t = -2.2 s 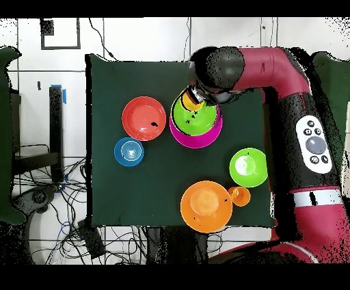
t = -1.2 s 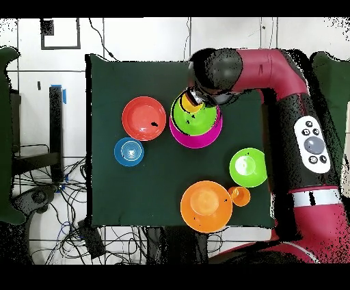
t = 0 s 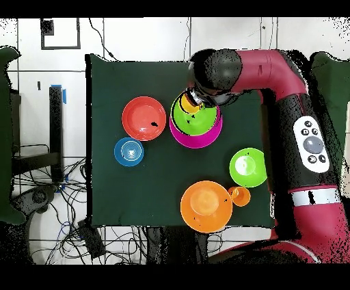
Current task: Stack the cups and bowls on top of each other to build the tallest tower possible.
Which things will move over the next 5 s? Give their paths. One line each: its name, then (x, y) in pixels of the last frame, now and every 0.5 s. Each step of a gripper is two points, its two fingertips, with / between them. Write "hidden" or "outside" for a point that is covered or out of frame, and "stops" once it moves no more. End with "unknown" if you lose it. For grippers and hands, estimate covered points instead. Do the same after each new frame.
gripper: (200, 96)/(200, 96) (200, 96)/(200, 96) (200, 97)/(200, 97) (200, 97)/(200, 97) (199, 97)/(201, 96) (195, 100)/(205, 93) (195, 100)/(205, 93) (197, 99)/(207, 92) (198, 98)/(209, 90) (196, 96)/(207, 88) (190, 93)/(201, 85)

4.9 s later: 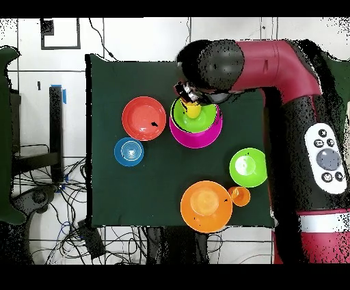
gripper: (191, 93)/(202, 85) (182, 93)/(193, 84) (168, 102)/(179, 93) (158, 114)/(169, 105) (154, 136)/(165, 129) (153, 155)/(164, 151) (150, 167)/(162, 163) (121, 163)/(133, 160) (107, 153)/(119, 150) (108, 127)/(121, 124) (117, 114)/(130, 112)

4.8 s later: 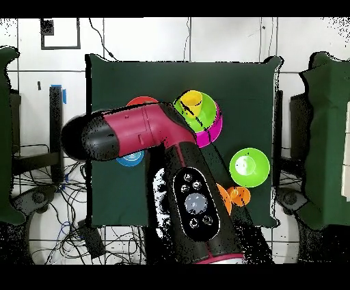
gripper: (113, 116)/(127, 113) (125, 119)/(138, 117) (131, 124)/(143, 122) (131, 130)/(144, 127) (129, 141)/(141, 138) (122, 150)/(134, 147) (107, 157)/(118, 153) (108, 158)/(119, 154) (118, 154)/(129, 151) (121, 153)/(132, 150) (123, 157)/(133, 154)

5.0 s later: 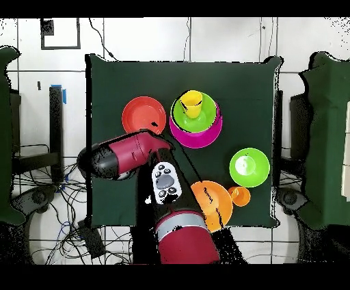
gripper: (122, 157)/(133, 154) (122, 157)/(133, 154) (120, 145)/(131, 142) (118, 130)/(129, 127) (120, 134)/(131, 131) (120, 137)/(130, 134) (117, 136)/(127, 133) (116, 136)/(127, 133) (117, 137)/(127, 134) (113, 137)/(123, 134) (110, 138)/(120, 135)

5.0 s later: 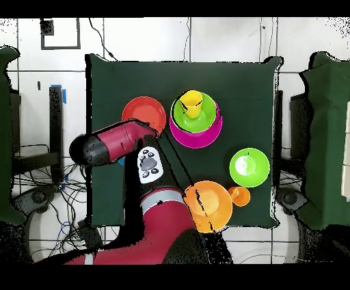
gripper: (110, 138)/(120, 135) (113, 138)/(124, 135) (116, 138)/(126, 135) (117, 140)/(127, 137) (117, 142)/(127, 139) (115, 143)/(125, 140) (115, 143)/(125, 140) (115, 143)/(125, 140) (115, 143)/(124, 140) (113, 144)/(123, 141) (112, 147)/(121, 144)

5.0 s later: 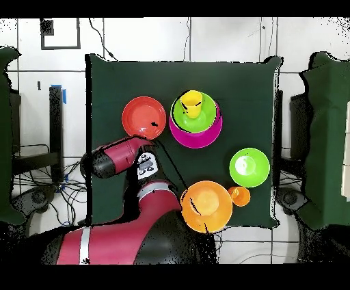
red bowl: (144, 118) (144, 118) (145, 114) (145, 108) stops
small blue bowl: hidden hidden (133, 146) (134, 143) (134, 142) (136, 144) (138, 144) (140, 143) (144, 145) (139, 143) (132, 131)
gripper: (112, 147)/(121, 144) (113, 149)/(122, 145) (120, 145)/(121, 145) (120, 142)/(120, 142) (121, 144)/(121, 144) (122, 145)/(122, 145) (124, 145)/(124, 145) (124, 141)/(124, 141) (130, 144)/(130, 144) (132, 140)/(132, 140) (127, 128)/(127, 128)

